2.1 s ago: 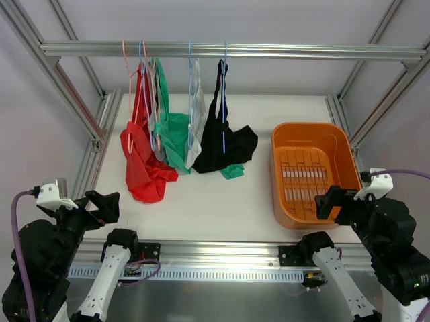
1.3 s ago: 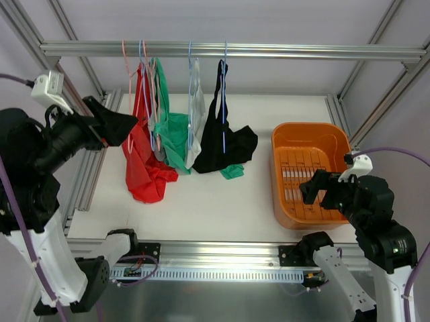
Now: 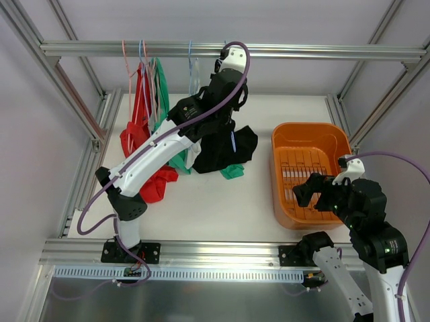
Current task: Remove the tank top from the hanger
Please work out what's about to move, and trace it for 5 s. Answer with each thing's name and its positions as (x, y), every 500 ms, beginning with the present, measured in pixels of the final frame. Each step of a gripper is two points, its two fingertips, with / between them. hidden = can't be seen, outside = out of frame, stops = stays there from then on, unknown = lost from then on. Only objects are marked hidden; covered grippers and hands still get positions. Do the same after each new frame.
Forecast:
black tank top: (224, 138) (224, 138) (225, 138) (225, 143) (221, 161) (218, 173) (219, 174) (221, 172) (225, 169) (227, 170) (229, 172)
blue wire hanger: (228, 97) (221, 96) (219, 95) (215, 103) (205, 143) (201, 172) (202, 173) (204, 174) (209, 163) (239, 121) (265, 82)
robot's left gripper: (227, 91)/(230, 92) (223, 88)/(224, 88) (219, 79)/(219, 79) (217, 94)/(217, 94) (199, 138)/(199, 139) (193, 169)/(194, 169) (194, 168)/(194, 168) (194, 169)/(194, 169) (194, 163)/(194, 163) (216, 126)/(216, 126) (241, 104)/(241, 104)
robot's right gripper: (295, 187)/(320, 188) (294, 188)/(319, 188) (294, 188)/(319, 188) (291, 188)/(315, 187) (271, 178)/(287, 168) (236, 174)/(245, 167) (237, 161)/(246, 157) (252, 151)/(252, 151) (275, 136)/(275, 136) (257, 155)/(257, 155) (247, 185)/(247, 185)

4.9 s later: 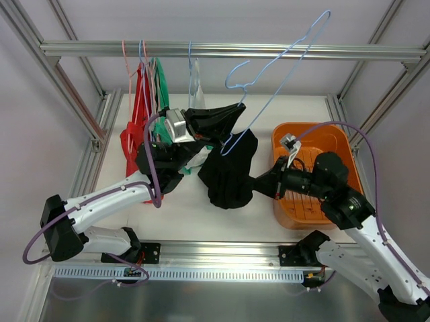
black tank top: (229, 171) (228, 181) (228, 181) (228, 181) (228, 181) (228, 181) (228, 181) (229, 180) (248, 170) (300, 143) (316, 174)
blue wire hanger: (271, 79) (225, 102) (223, 149) (233, 108) (239, 95) (238, 94) (230, 94) (229, 94) (229, 94) (231, 93) (241, 94)
robot's left gripper: (243, 104)/(243, 104) (204, 124)/(204, 125) (213, 154)/(213, 154) (233, 89)/(233, 89) (236, 89)/(236, 89) (205, 103)/(234, 106) (143, 136)/(170, 139) (129, 157)/(155, 162) (122, 164)/(147, 169) (119, 165)/(144, 168) (136, 123)/(164, 128)
robot's right gripper: (248, 183)/(248, 183) (237, 195)/(253, 186) (256, 184)/(277, 177) (263, 184)/(286, 178) (257, 183)/(280, 177) (240, 186)/(261, 176) (222, 195)/(240, 183) (226, 191)/(227, 191) (244, 172)/(245, 172) (321, 117)/(322, 117) (325, 156)/(326, 156)

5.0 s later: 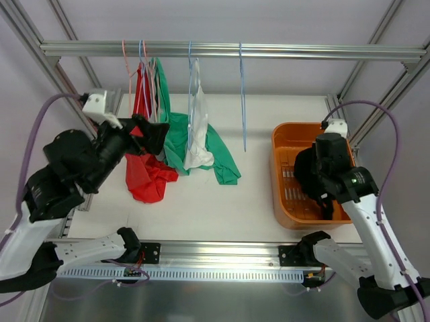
black tank top: (316, 178) (310, 187) (308, 190) stops
blue wire hanger: (243, 95) (242, 95) (238, 94) (236, 93) (239, 94) (234, 94) (232, 93) (237, 94) stops
white tank top: (198, 129) (198, 129) (197, 130) (196, 132) (195, 136) (192, 147) (185, 169) (184, 188) (185, 195) (184, 200) (188, 208)
blue wire hanger: (190, 96) (190, 96) (191, 96) (190, 96) (187, 98) (181, 118) (171, 159) (173, 188) (169, 195) (163, 197) (165, 176)
robot's left gripper: (139, 119)/(169, 124) (165, 94)/(196, 97) (189, 91)/(194, 91) (190, 88)/(190, 88) (184, 83)/(184, 83) (178, 103)/(179, 103) (160, 156)/(160, 156) (158, 187)/(158, 187) (156, 196)/(156, 196) (151, 203)/(151, 203) (132, 198)/(132, 198)
robot's right gripper: (323, 160)/(324, 160) (304, 157)/(333, 161) (287, 169)/(311, 168) (284, 169)/(307, 167) (278, 168)/(299, 164) (272, 172)/(289, 164) (249, 183)/(261, 169) (215, 183)/(225, 173) (210, 169)/(210, 169) (231, 149)/(231, 149) (235, 150)/(235, 150)

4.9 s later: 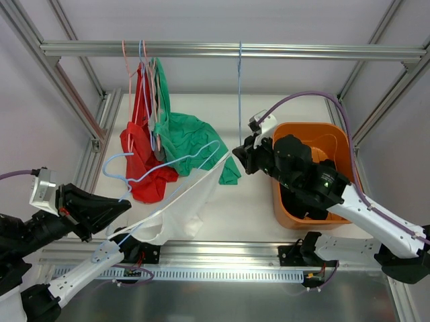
white tank top: (179, 211) (223, 197) (225, 196) (221, 205) (218, 209) stops
blue wire hanger: (153, 190) (213, 119) (217, 84) (205, 93) (169, 112) (195, 118) (215, 98) (223, 94) (219, 95) (223, 95) (223, 95)
robot's left gripper: (130, 203)/(130, 203) (190, 134)/(190, 135) (197, 111)/(197, 112) (190, 117)/(190, 118) (159, 131)/(159, 131) (186, 116)/(186, 116) (219, 84)/(219, 84) (224, 88)/(224, 88) (200, 91)/(227, 97) (147, 130)/(174, 135) (147, 161)/(172, 169)
robot's right gripper: (234, 149)/(234, 149) (275, 162)/(275, 162) (233, 187)/(233, 187) (231, 190)/(231, 190) (217, 205)/(234, 191) (228, 199)/(247, 186) (233, 202)/(253, 189) (235, 206)/(254, 193) (229, 208)/(248, 194) (219, 215)/(236, 201) (218, 208)/(220, 208)

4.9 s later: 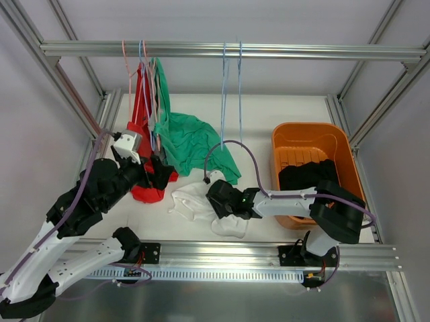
white tank top: (215, 207) (225, 207) (272, 182) (312, 180) (311, 189) stops
pink wire hanger: (153, 96) (153, 96) (153, 96) (153, 96) (154, 96) (155, 95) (156, 95) (155, 96) (158, 95) (165, 93) (167, 91)
robot's left gripper: (148, 158)/(173, 166) (140, 168)/(164, 176) (134, 169)/(158, 176) (137, 148)/(162, 154) (151, 102)/(180, 103) (154, 93)/(169, 94) (156, 95)/(168, 95) (148, 91)/(160, 92) (155, 96)/(165, 96) (166, 96)/(167, 96) (169, 90)/(170, 90)
robot's right gripper: (217, 210)/(223, 205) (223, 202)/(223, 202) (283, 167)/(283, 167) (303, 167)/(327, 170) (300, 168)/(328, 170) (292, 174)/(317, 174) (288, 176)/(311, 174) (283, 176)/(305, 174) (283, 176)/(305, 174) (282, 176)/(303, 173) (279, 177)/(299, 173)

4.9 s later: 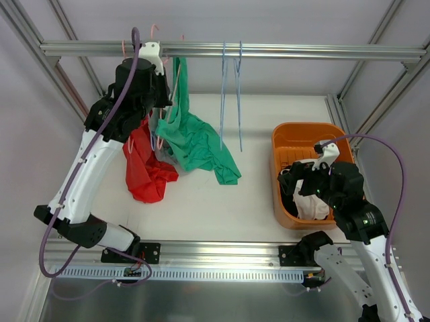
green tank top: (195, 138) (193, 145) (194, 167) (193, 173) (192, 175) (194, 177) (202, 181) (207, 190) (208, 194) stops
pink wire hanger: (167, 87) (166, 122) (169, 187) (172, 211) (173, 217) (175, 210) (182, 165) (187, 101) (166, 108) (173, 148) (190, 107)
robot's left gripper: (169, 89)/(169, 89) (168, 126)/(168, 126) (169, 195)/(169, 195) (177, 224)/(178, 224) (177, 229)/(177, 229) (177, 231)/(177, 231) (177, 203)/(177, 203) (203, 141)/(203, 141) (178, 137)/(178, 137) (188, 179)/(188, 179) (202, 104)/(202, 104)
robot's right gripper: (279, 177)/(300, 173) (269, 182)/(286, 173) (247, 200)/(256, 188) (217, 198)/(231, 186) (213, 184)/(219, 179) (233, 169)/(233, 169) (243, 169)/(243, 169) (239, 188)/(239, 188) (231, 202)/(232, 200) (228, 203)/(245, 189) (233, 201)/(251, 187)

